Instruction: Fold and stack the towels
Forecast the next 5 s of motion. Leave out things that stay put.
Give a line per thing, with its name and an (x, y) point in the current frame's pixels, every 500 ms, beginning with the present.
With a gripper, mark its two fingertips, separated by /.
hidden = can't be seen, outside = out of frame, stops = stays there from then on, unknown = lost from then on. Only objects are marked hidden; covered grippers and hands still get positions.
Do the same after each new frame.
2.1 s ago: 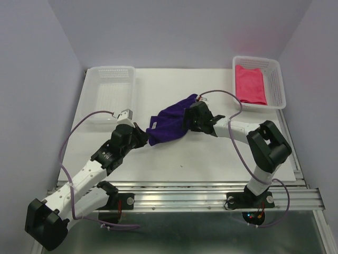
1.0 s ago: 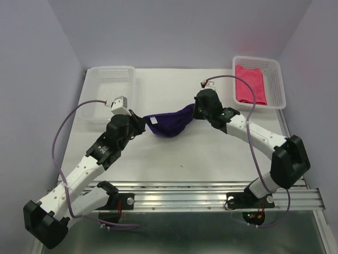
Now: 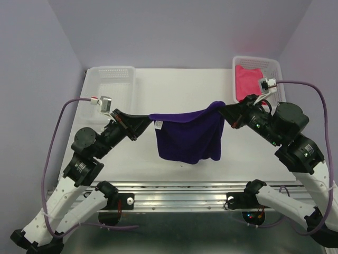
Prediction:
purple towel: (189, 134) (199, 129) (189, 121) stops
robot's left gripper: (154, 115)/(154, 115) (162, 126)/(162, 126) (150, 120)/(153, 118) (147, 115)/(162, 108) (138, 124)/(153, 117) (137, 128)/(153, 121) (137, 128)/(153, 121) (137, 130)/(153, 123) (142, 136)/(157, 130) (145, 131)/(157, 126) (148, 125)/(155, 123)
robot's right gripper: (218, 105)/(218, 105) (203, 98)/(203, 98) (182, 91)/(185, 91) (180, 101)/(195, 98) (169, 138)/(184, 135) (173, 150)/(187, 147) (179, 149)/(188, 148) (186, 150)/(187, 150) (194, 154)/(194, 154) stops

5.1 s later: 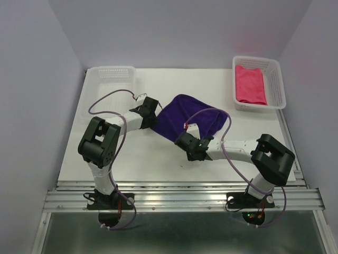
purple towel: (189, 121) (189, 121) (188, 121) (187, 121) (182, 109) (175, 102) (167, 117) (169, 127) (175, 121) (181, 114) (180, 114)
robot's left gripper: (148, 125)/(154, 123) (152, 124)/(157, 122) (154, 125)/(154, 125) (155, 117)/(155, 117) (152, 85)/(152, 85) (135, 65)/(135, 65) (130, 74)/(130, 74) (134, 79)/(134, 79) (150, 69)/(150, 69) (155, 65)/(155, 65) (159, 63)/(159, 63)
robot's right gripper: (193, 154)/(193, 154) (193, 154)/(193, 154) (193, 154)/(194, 154) (197, 143)/(198, 143) (204, 98)/(204, 98) (214, 66)/(214, 66) (208, 75)/(208, 74) (209, 73)/(209, 73) (207, 68)/(207, 68) (213, 65)/(213, 65) (212, 70)/(212, 70)

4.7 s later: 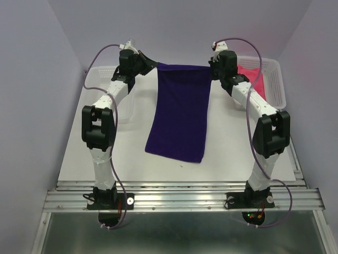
purple towel: (180, 114) (181, 115) (180, 120) (179, 127) (177, 130) stops
robot's left gripper: (157, 63)/(157, 63) (160, 66)/(160, 66) (161, 78)/(161, 78) (155, 89)/(155, 89) (151, 108)/(151, 108) (148, 116)/(148, 116) (147, 125)/(147, 125) (146, 136)/(146, 136) (146, 137)/(146, 137) (137, 138)/(151, 131) (147, 111)/(162, 106)
robot's right gripper: (213, 70)/(213, 70) (212, 70)/(212, 70) (211, 80)/(212, 80) (203, 104)/(203, 104) (200, 116)/(200, 116) (199, 130)/(199, 130) (199, 141)/(199, 141) (199, 150)/(199, 150) (196, 157)/(201, 155) (193, 154)/(209, 151) (201, 129)/(219, 131)

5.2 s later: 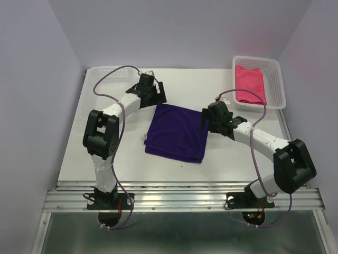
purple towel: (177, 133) (177, 133) (177, 133) (177, 133) (177, 133) (177, 133) (177, 133) (177, 138) (176, 142) (176, 144) (176, 145)
robot's left gripper: (152, 104)/(166, 101) (152, 107)/(162, 106) (156, 105)/(160, 104) (159, 105)/(159, 105) (157, 108)/(157, 108) (155, 106)/(155, 106) (156, 103)/(156, 103) (154, 111)/(154, 111) (150, 125)/(150, 125) (148, 133)/(148, 133) (148, 136)/(148, 136)
robot's right gripper: (203, 126)/(220, 128) (204, 121)/(220, 123) (204, 114)/(216, 116) (208, 115)/(211, 116) (208, 113)/(208, 113) (207, 114)/(207, 114) (208, 117)/(208, 117) (207, 127)/(207, 127) (203, 140)/(203, 140) (201, 146)/(201, 146) (201, 154)/(201, 154)

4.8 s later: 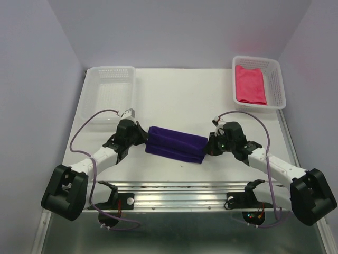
purple towel: (176, 145) (176, 146) (176, 147) (175, 147) (175, 147) (177, 147) (185, 147) (205, 139) (231, 133) (252, 121) (258, 107)
robot's left gripper: (148, 134)/(148, 134) (148, 137)/(148, 137) (135, 141)/(150, 135) (135, 141)/(149, 135) (135, 141)/(150, 135) (135, 141)/(150, 135) (135, 141)/(150, 135) (134, 140)/(148, 135) (129, 137)/(144, 132) (125, 134)/(141, 127) (124, 133)/(140, 126)
robot's right gripper: (201, 151)/(201, 151) (199, 158)/(200, 158) (195, 162)/(204, 160) (198, 155)/(212, 157) (193, 151)/(205, 154) (195, 150)/(200, 151) (208, 146)/(209, 146) (225, 123)/(225, 123) (245, 111)/(245, 111) (266, 103)/(266, 103) (270, 84)/(270, 84)

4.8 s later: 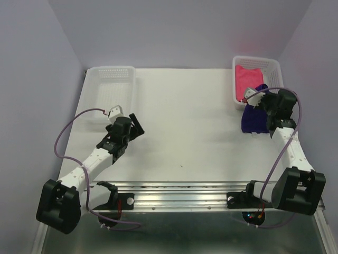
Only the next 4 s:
purple towel: (258, 111) (259, 101) (260, 93) (259, 90) (258, 86) (256, 84) (255, 82) stops
robot's right gripper: (268, 92)/(268, 92) (270, 79)/(270, 78) (273, 72)/(273, 72) (268, 69)/(268, 69) (264, 69)/(265, 69) (263, 67)/(263, 67) (263, 65)/(264, 65) (257, 66)/(268, 61) (255, 66)/(270, 59)

